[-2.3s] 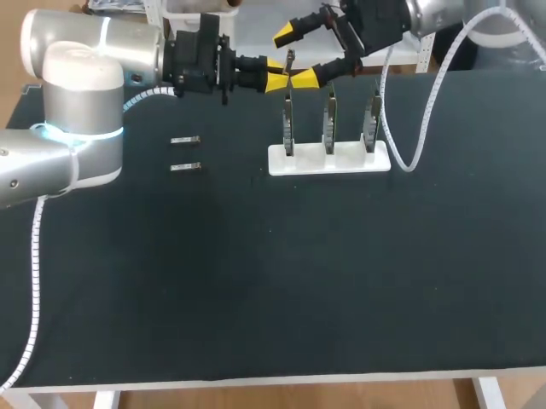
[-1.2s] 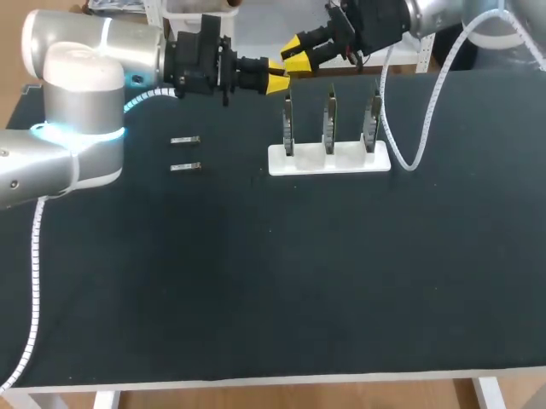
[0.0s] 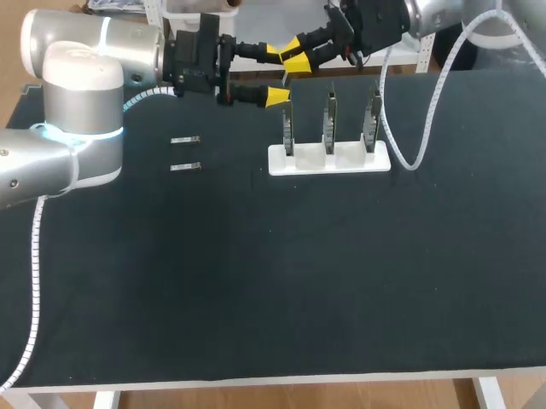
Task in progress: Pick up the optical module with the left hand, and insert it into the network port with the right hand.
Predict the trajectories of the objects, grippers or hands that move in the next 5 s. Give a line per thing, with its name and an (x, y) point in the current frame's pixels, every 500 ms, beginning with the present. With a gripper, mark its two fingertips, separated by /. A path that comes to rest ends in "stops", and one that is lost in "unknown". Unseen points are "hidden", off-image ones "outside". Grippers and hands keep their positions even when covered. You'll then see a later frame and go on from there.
small silver optical module: (288, 67) (290, 64) (292, 65) (294, 68) (292, 72) (290, 75) (290, 78) stops
robot's right gripper: (283, 64)/(281, 58) (285, 64)/(282, 58) (287, 58)/(284, 53) (290, 62)/(287, 56) (285, 69)/(282, 64) (284, 71)/(281, 66) (286, 71)/(283, 66) stops

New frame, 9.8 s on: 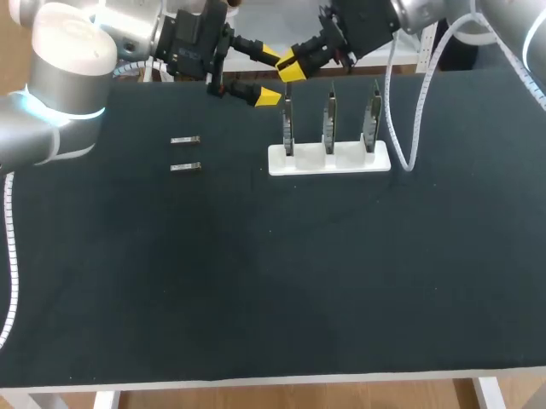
small silver optical module: (287, 79) (288, 81) (289, 82) (288, 81) (287, 81) (287, 80) (287, 81) (287, 83) (286, 86) (285, 87) (285, 91)

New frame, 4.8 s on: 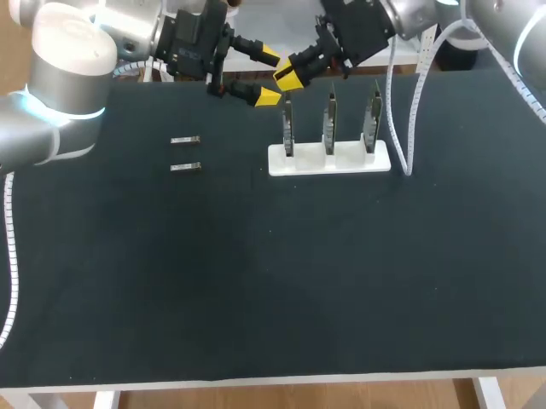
small silver optical module: (285, 89) (285, 92) (286, 95) (286, 98) (287, 100) stops
robot's left gripper: (278, 63)/(278, 97) (278, 63)/(278, 97) (278, 63)/(278, 97) (278, 62)/(277, 97) (279, 62)/(278, 96) (278, 63)/(277, 97) (261, 68)/(261, 100) (256, 67)/(257, 99) stops
robot's right gripper: (278, 84)/(276, 80) (279, 87)/(277, 83) (280, 91)/(276, 81) (284, 101)/(273, 73) (288, 98)/(276, 69) (292, 96)/(280, 67) (292, 97)/(279, 68) (290, 94)/(278, 64) (285, 83)/(277, 62) (281, 73)/(281, 72) (283, 79)/(283, 79)

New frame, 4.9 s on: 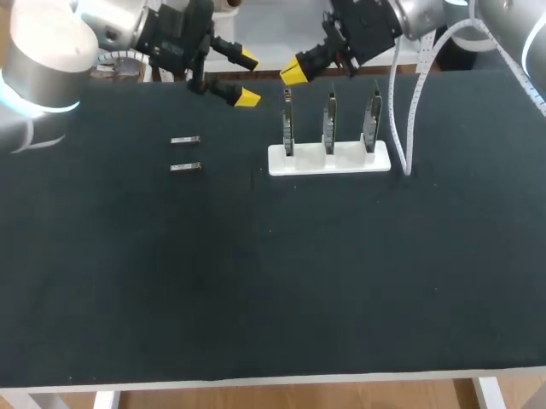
robot's right gripper: (282, 78)/(282, 77) (284, 85)/(284, 84) (286, 87)/(286, 87) (283, 81)/(283, 81) (283, 84)/(283, 84) (285, 89)/(285, 89) (282, 83)/(282, 83) (306, 71)/(306, 71) (337, 76)/(337, 76) (349, 74)/(348, 72) (354, 85)/(344, 62)

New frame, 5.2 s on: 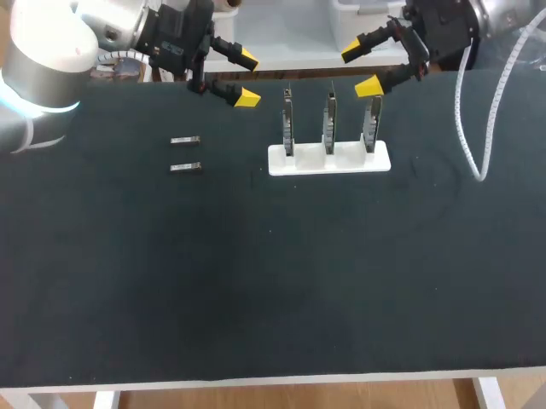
robot's left gripper: (256, 67)/(257, 99) (256, 67)/(257, 99) (256, 67)/(257, 99) (256, 67)/(257, 99) (256, 67)/(257, 99) (256, 67)/(257, 99) (250, 51)/(253, 86) (218, 84)/(225, 112) (214, 112)/(222, 140) (213, 112)/(221, 141) (198, 122)/(209, 151)
robot's right gripper: (356, 89)/(342, 59) (366, 93)/(352, 62) (371, 99)/(357, 67) (376, 100)/(364, 68) stops

